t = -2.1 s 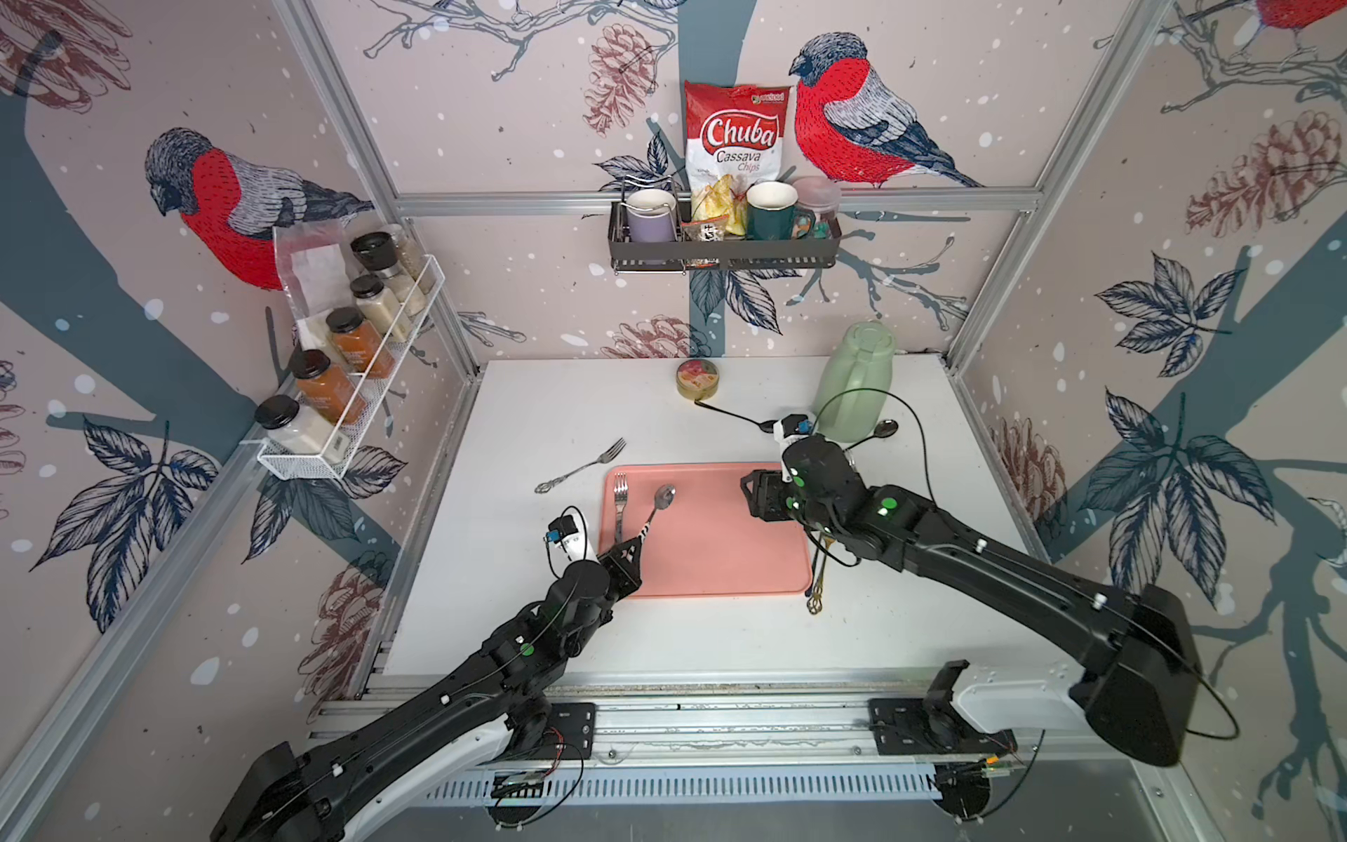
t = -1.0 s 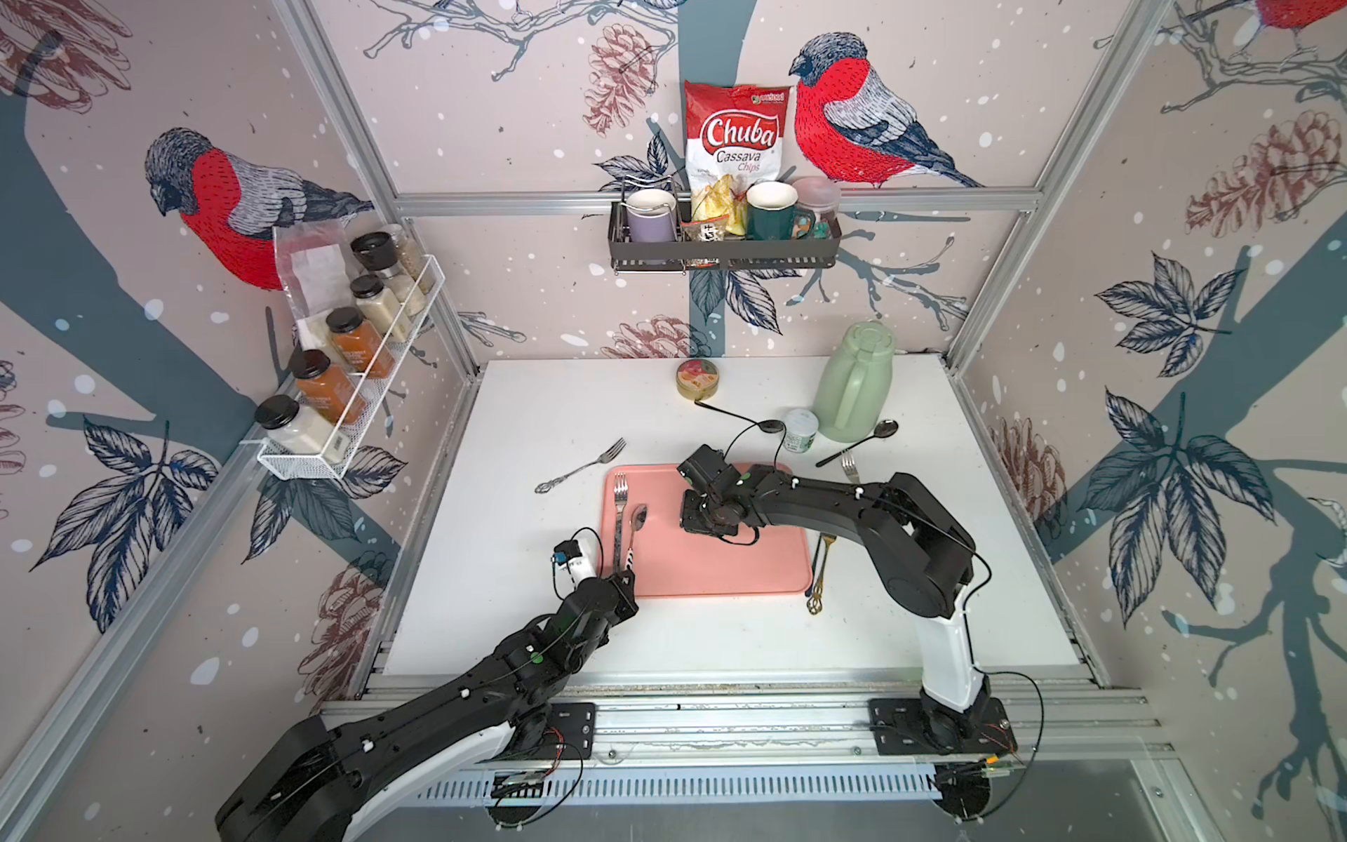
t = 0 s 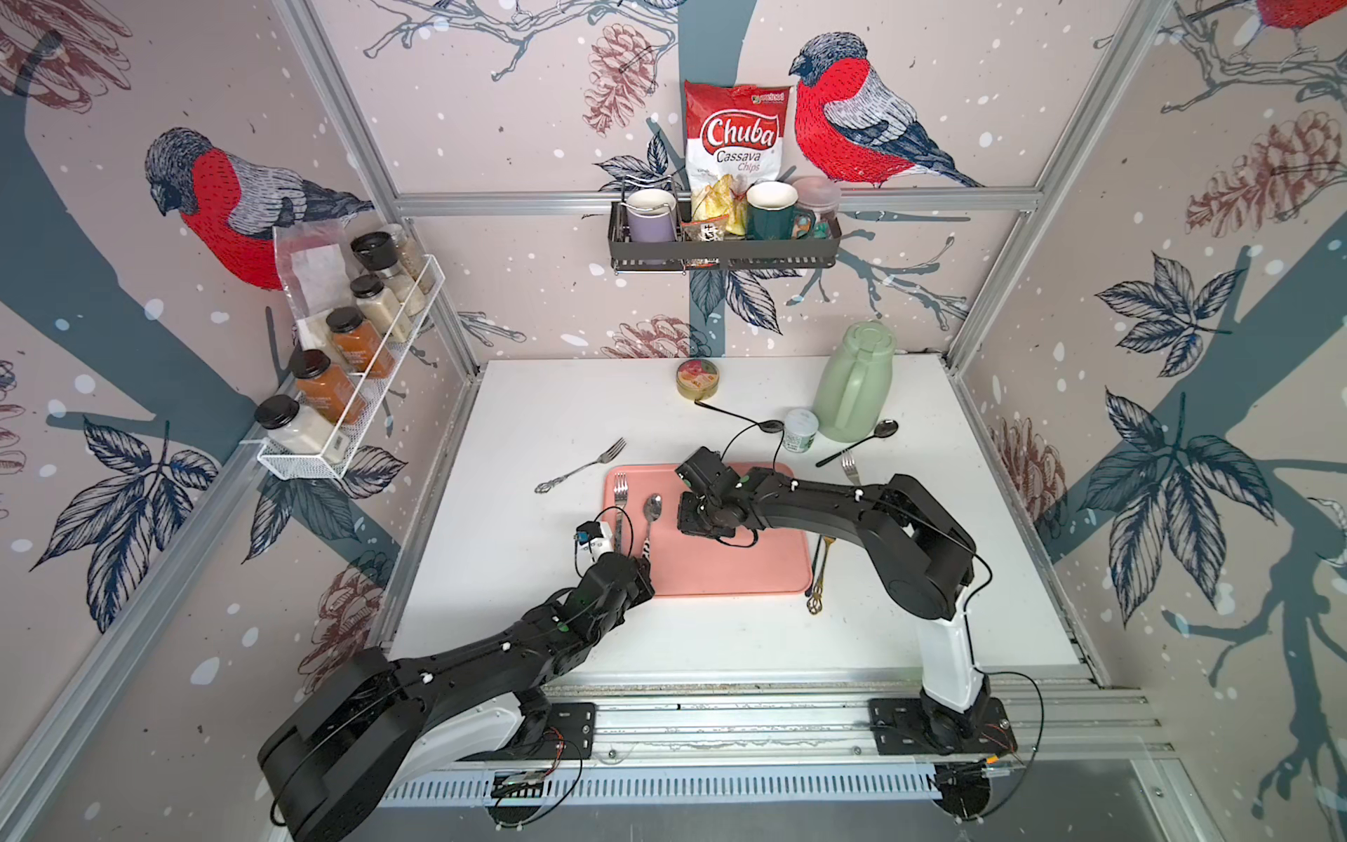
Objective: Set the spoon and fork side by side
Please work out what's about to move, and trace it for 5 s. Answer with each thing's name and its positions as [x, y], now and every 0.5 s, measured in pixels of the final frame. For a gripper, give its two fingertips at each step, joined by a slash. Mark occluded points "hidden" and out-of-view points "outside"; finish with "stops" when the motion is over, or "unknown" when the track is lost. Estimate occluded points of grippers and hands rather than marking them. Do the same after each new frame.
robot's left gripper: [641, 565]/[647, 562] [642, 559]/[654, 552] [615, 521]/[632, 515] [564, 538]/[585, 532] [557, 542]/[579, 537] [554, 545]/[576, 539] [554, 533]/[585, 527] [580, 478]/[614, 480] [566, 445]/[598, 453] [570, 463]/[598, 472] [571, 465]/[589, 471]
robot's right gripper: [683, 523]/[692, 524] [678, 514]/[686, 515] [659, 532]/[670, 534] [633, 541]/[652, 541] [651, 554]/[662, 553] [641, 543]/[647, 543] [639, 539]/[658, 539] [688, 514]/[709, 514] [719, 523]/[740, 524] [726, 523]/[747, 525] [729, 525]/[750, 527]

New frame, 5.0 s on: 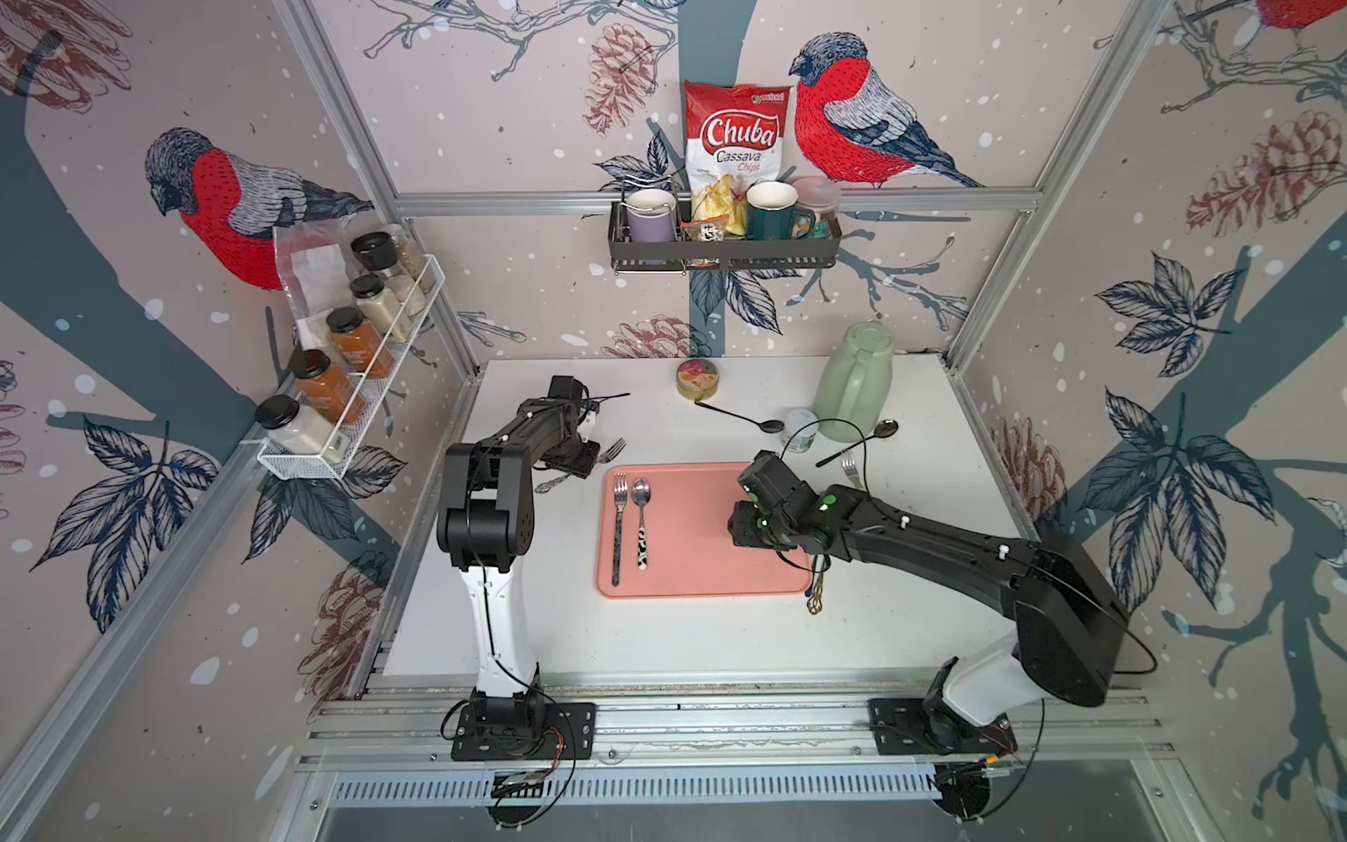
ornate silver fork: [581, 465] [571, 465] [583, 463] [640, 467] [655, 501] [669, 535] stops
robot's left gripper: [571, 465]/[589, 471] [577, 468]/[579, 468] [559, 442]/[561, 442] [619, 480]/[620, 480] [663, 523]/[664, 523] [667, 532]/[668, 532] [668, 533]/[669, 533] [660, 530]/[674, 530] [669, 490]/[687, 490] [659, 490]/[678, 490] [676, 502]/[694, 503]
robot's right gripper: [729, 525]/[750, 527] [729, 526]/[749, 528] [728, 526]/[749, 529] [737, 523]/[757, 526] [758, 522]/[778, 526] [771, 522]/[792, 527] [832, 536]/[853, 545] [847, 540]/[867, 550] [872, 509]/[893, 520] [890, 479]/[906, 490] [819, 514]/[832, 520]

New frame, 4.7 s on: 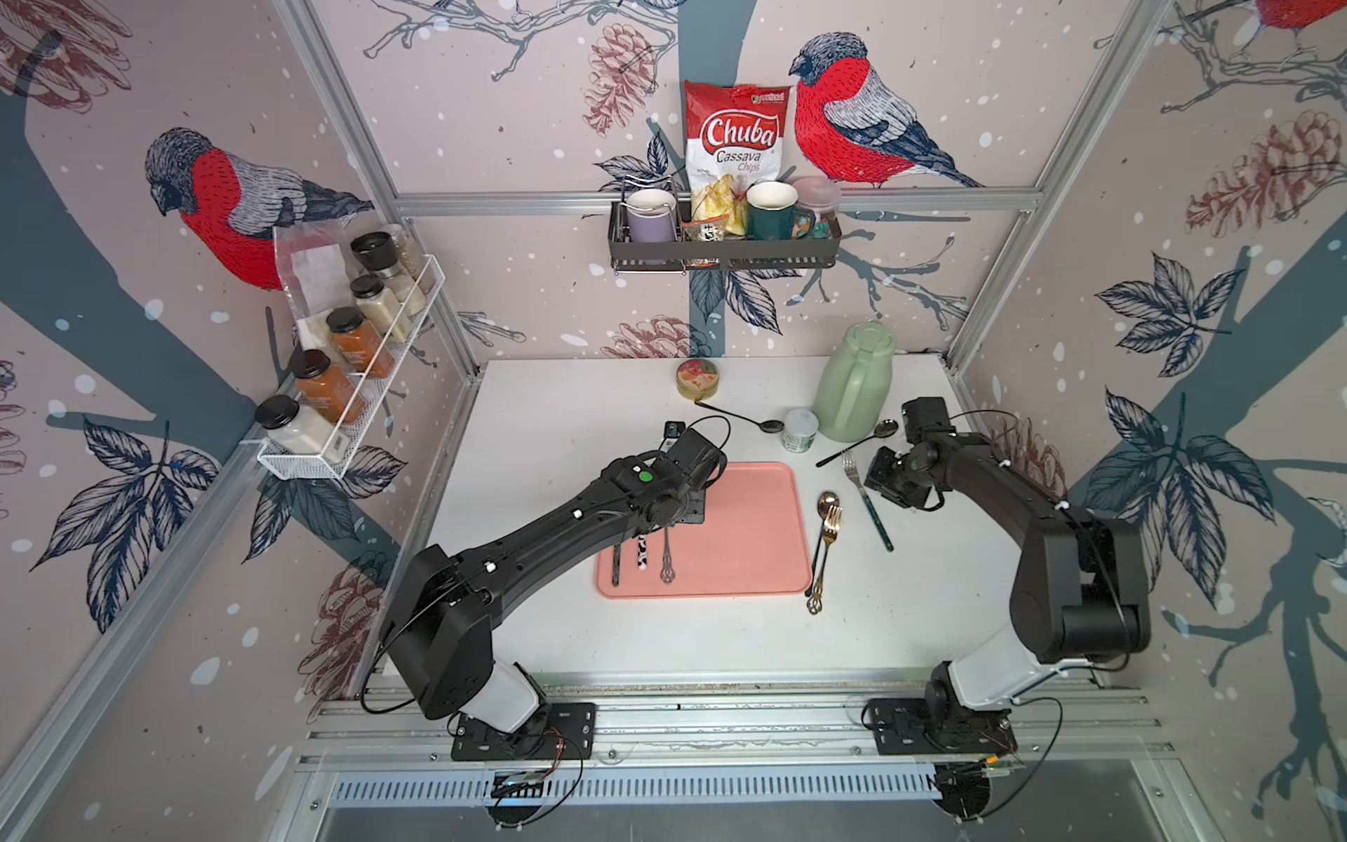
copper spoon with dark handle: [821, 541] [821, 541] [821, 541] [807, 534] [793, 527] [779, 520] [727, 529] [686, 535] stops
robot's left gripper: [669, 497]/[688, 498] [673, 504]/[691, 506] [671, 504]/[689, 506] [669, 502]/[687, 504] [659, 502]/[677, 503] [637, 502]/[656, 502] [633, 510]/[651, 509] stops
robot's right gripper: [865, 483]/[881, 493] [809, 530]/[820, 534] [811, 536]/[825, 541] [817, 535]/[819, 535] [831, 505]/[833, 505] [777, 501]/[779, 501] [709, 515]/[710, 515] [685, 525]/[687, 526] stops

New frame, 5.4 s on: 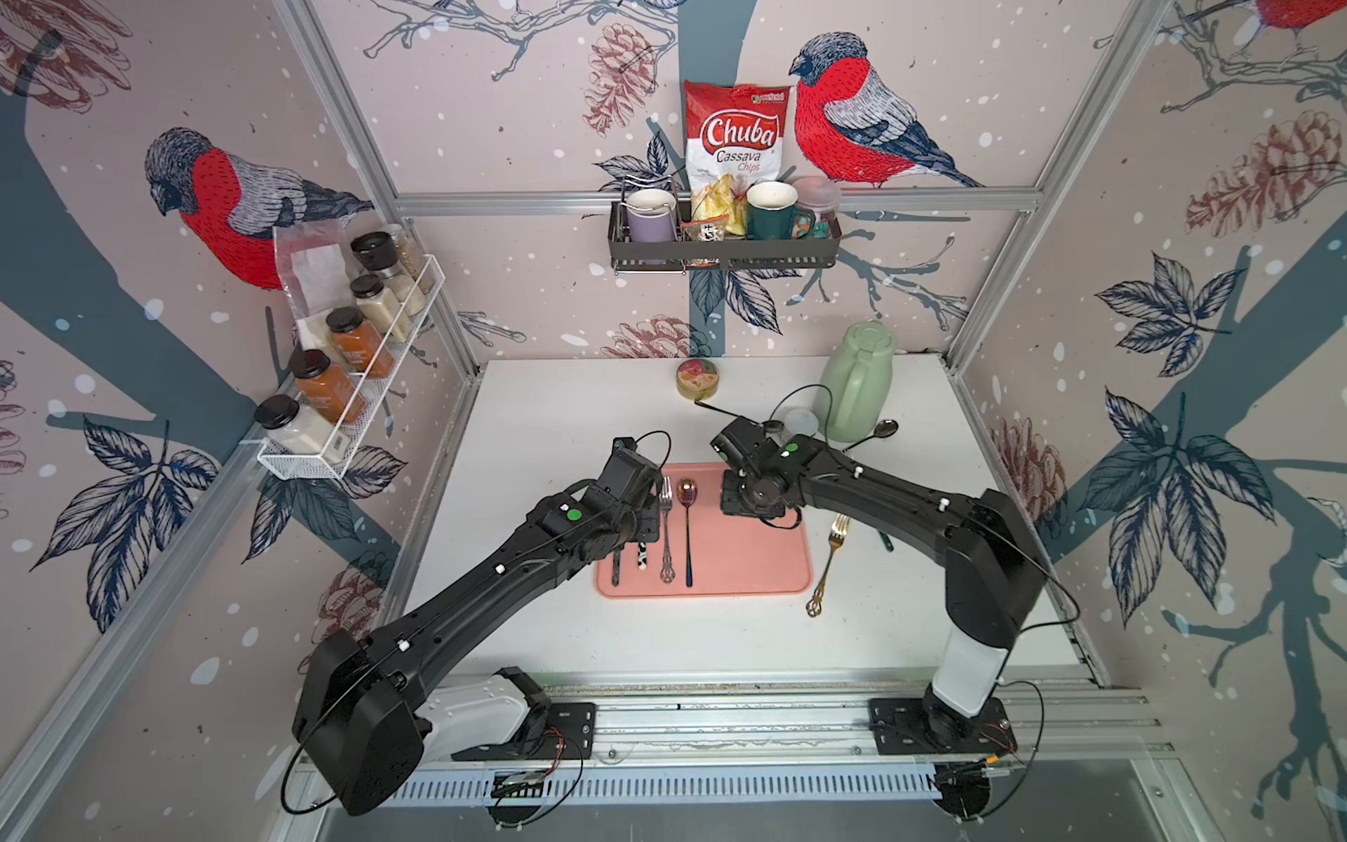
ornate gold fork: [827, 564] [827, 564] [825, 563] [823, 562] [779, 537] [736, 520] [715, 529] stops
robot's left gripper: [632, 512]/[650, 512] [681, 511]/[698, 513] [685, 509]/[703, 512] [684, 507]/[702, 509] [679, 504]/[697, 506] [618, 507]/[636, 505] [594, 509]/[614, 507] stops
robot's right gripper: [728, 502]/[749, 505] [819, 540]/[843, 550] [824, 555]/[841, 563] [825, 553]/[827, 554] [822, 510]/[825, 511] [728, 505]/[731, 505] [705, 522]/[711, 522] [703, 521]/[714, 521] [716, 524]/[731, 524] [705, 528]/[715, 528] [704, 517]/[719, 518]

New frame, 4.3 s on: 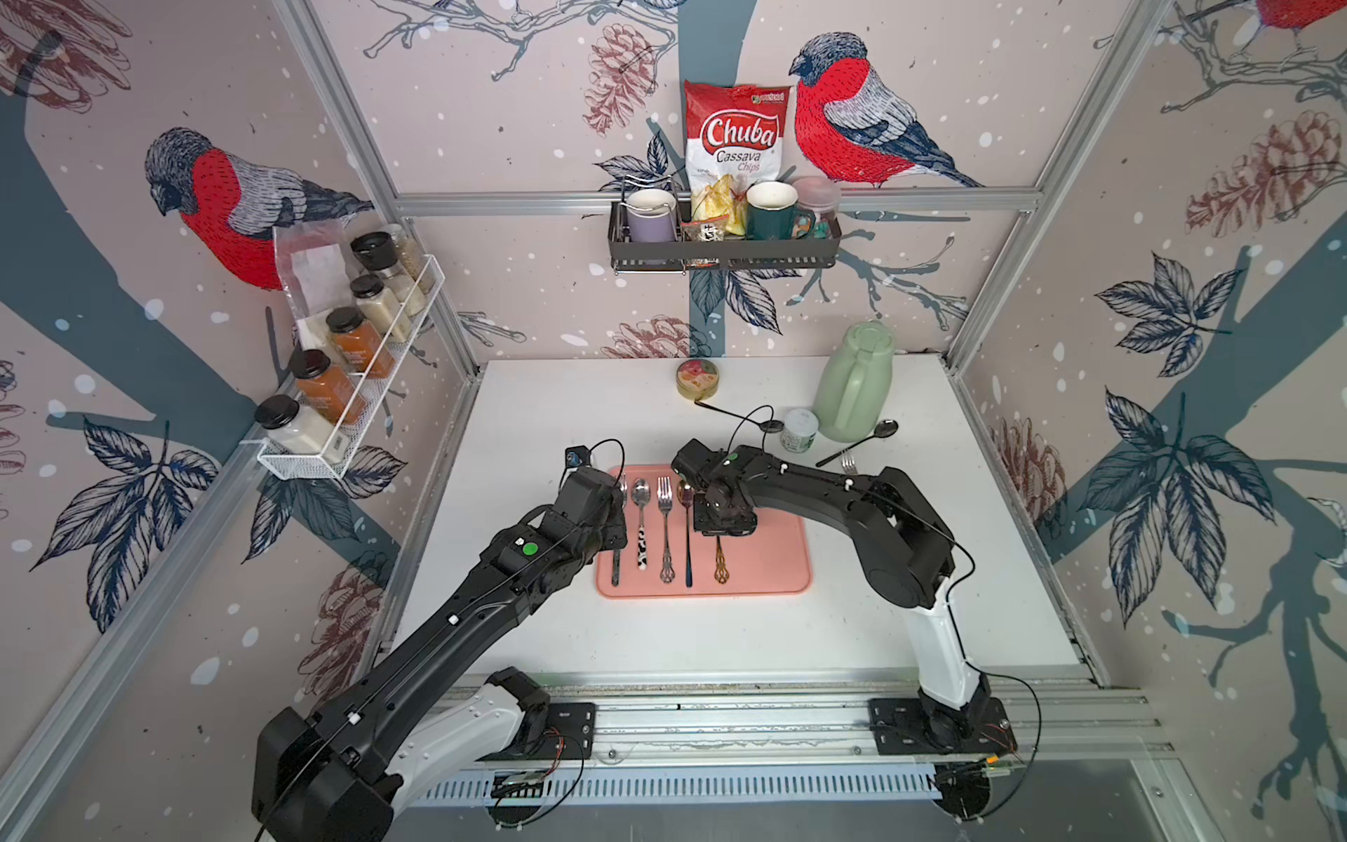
black spoon: [741, 417] [741, 417] [741, 417] [741, 417] [741, 417] [735, 421] [727, 426] [720, 436] [724, 432] [714, 481] [699, 563]
robot's left gripper: [596, 513]/[615, 511] [597, 515]/[616, 513] [618, 499]/[637, 499] [629, 488]/[648, 490] [635, 496]/[654, 498] [635, 498]/[653, 500] [632, 497]/[650, 498] [631, 497]/[649, 498] [632, 491]/[652, 492] [620, 470]/[640, 463] [673, 537]/[686, 528]
robot's right gripper: [710, 529]/[723, 529] [699, 527]/[709, 527] [721, 478]/[739, 479] [732, 421]/[750, 418] [720, 423]/[752, 416] [718, 422]/[749, 415] [710, 430]/[725, 425] [713, 434]/[715, 433] [720, 418]/[721, 418] [712, 483]/[712, 482] [714, 552]/[714, 550]

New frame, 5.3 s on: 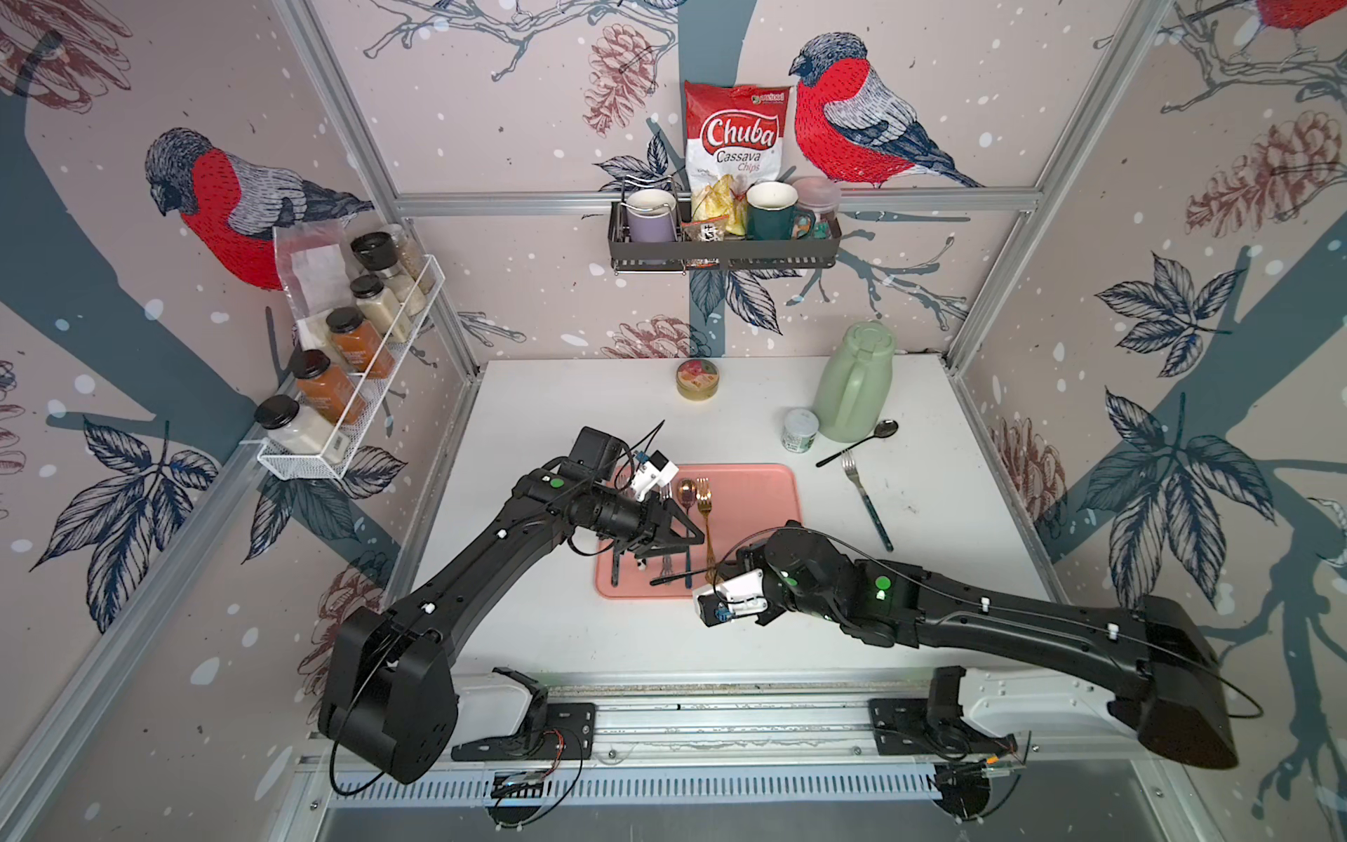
black spoon: [703, 570] [707, 575] [716, 575] [728, 561] [741, 539] [750, 529] [752, 534] [751, 538] [741, 533] [730, 528] [725, 525]
robot's left gripper: [689, 547]/[703, 539] [708, 574]/[718, 571] [724, 572]/[724, 572] [725, 561]/[726, 561] [742, 532]/[743, 532] [751, 538]/[751, 538] [749, 544]/[755, 540] [732, 524]/[740, 522] [661, 511]/[672, 509] [635, 514]/[646, 514] [631, 517]/[642, 516]
robot's right gripper: [720, 567]/[719, 565] [726, 569]/[726, 568] [731, 572]/[731, 570] [738, 576]/[738, 535] [761, 492]/[795, 472] [778, 499]/[807, 504] [747, 512]/[768, 517] [746, 514]/[761, 517] [751, 526]/[763, 527] [730, 513]/[735, 514] [716, 510]/[740, 511]

